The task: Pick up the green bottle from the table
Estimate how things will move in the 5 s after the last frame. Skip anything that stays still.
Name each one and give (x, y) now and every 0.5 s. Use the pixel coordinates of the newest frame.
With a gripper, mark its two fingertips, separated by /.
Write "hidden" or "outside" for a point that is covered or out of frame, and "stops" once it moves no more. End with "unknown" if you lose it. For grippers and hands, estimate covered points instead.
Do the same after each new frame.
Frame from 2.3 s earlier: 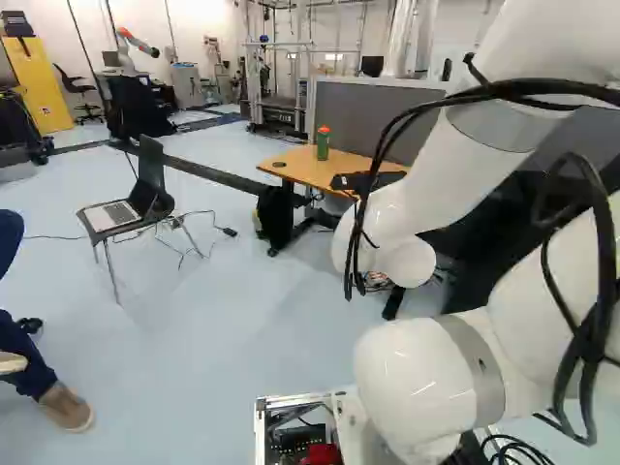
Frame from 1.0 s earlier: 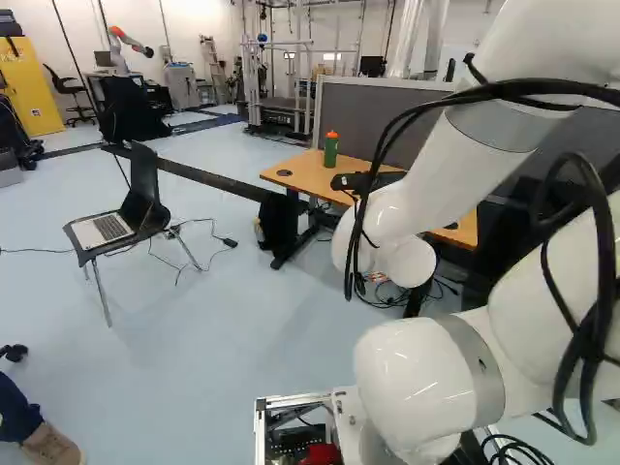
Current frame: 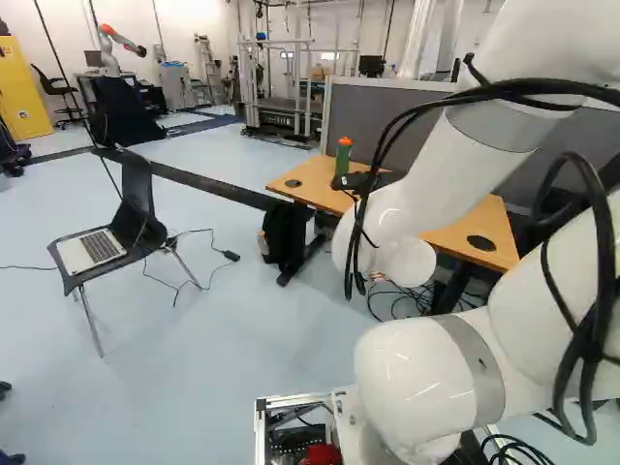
green bottle with orange cap: (342, 159) (351, 164) (356, 169) (353, 176) (348, 180) (344, 185) (341, 187) hidden hidden hidden hidden
black robot gripper: (317, 215)/(372, 221) (317, 215)/(372, 221) (317, 215)/(372, 221) (317, 215)/(372, 221) (316, 213)/(370, 219) (315, 210)/(368, 216) (312, 207)/(363, 212) (307, 203)/(356, 208) (306, 200)/(353, 204) (312, 197)/(356, 202) (317, 194)/(359, 199)

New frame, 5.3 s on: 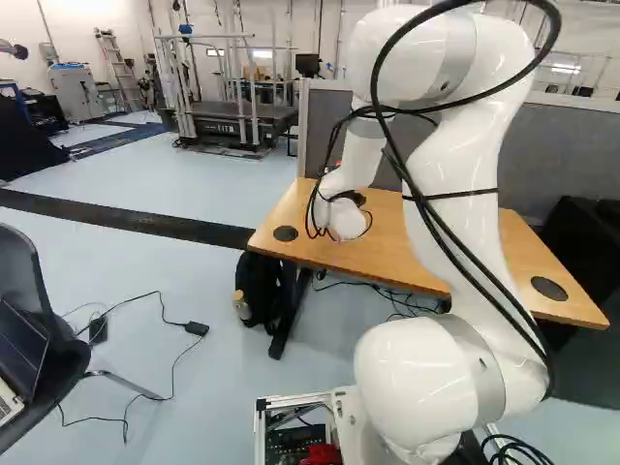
green bottle with orange cap: (341, 187) hidden hidden (339, 186) (341, 184) (343, 182) (348, 179) (353, 176) (361, 173) (364, 176) (360, 184)
black robot gripper: (321, 193)/(361, 198) (323, 191)/(360, 196) (325, 189)/(359, 194) (328, 189)/(351, 192) (330, 188)/(353, 190) (332, 186)/(356, 189) (335, 184)/(361, 187) (339, 182)/(367, 185) (346, 181)/(375, 184) (349, 183)/(378, 186) (344, 191)/(375, 194)

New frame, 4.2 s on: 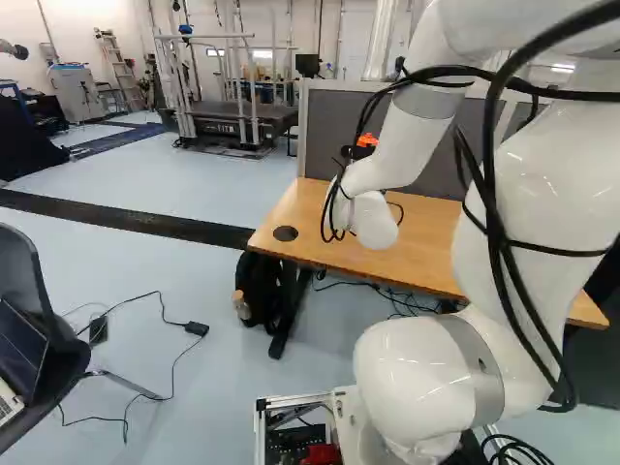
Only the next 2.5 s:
green bottle with orange cap: (364, 173) (364, 177) (357, 188) (351, 200) (349, 205) (348, 208)
black robot gripper: (349, 181)/(378, 184) (349, 185)/(379, 188) (341, 195)/(372, 198) (333, 204)/(366, 208) (331, 210)/(365, 214) (330, 214)/(364, 218)

